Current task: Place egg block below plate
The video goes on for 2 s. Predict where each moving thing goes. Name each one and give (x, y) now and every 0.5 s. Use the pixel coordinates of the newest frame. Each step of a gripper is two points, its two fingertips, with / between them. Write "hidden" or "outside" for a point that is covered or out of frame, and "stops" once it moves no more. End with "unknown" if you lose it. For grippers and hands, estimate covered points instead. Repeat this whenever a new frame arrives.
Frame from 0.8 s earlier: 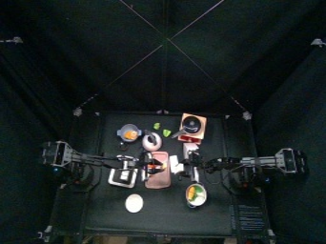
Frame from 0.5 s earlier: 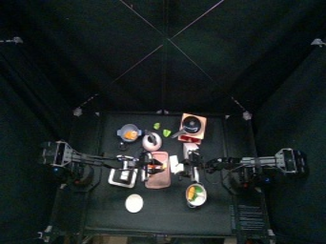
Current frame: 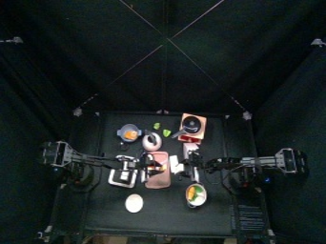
yellow and white egg block: (164, 168) (160, 182) hidden hidden hidden
robot's left gripper: (163, 166)/(162, 175) (160, 180)/(158, 188) (156, 194)/(154, 203) (155, 197)/(152, 205) (155, 197)/(152, 206)

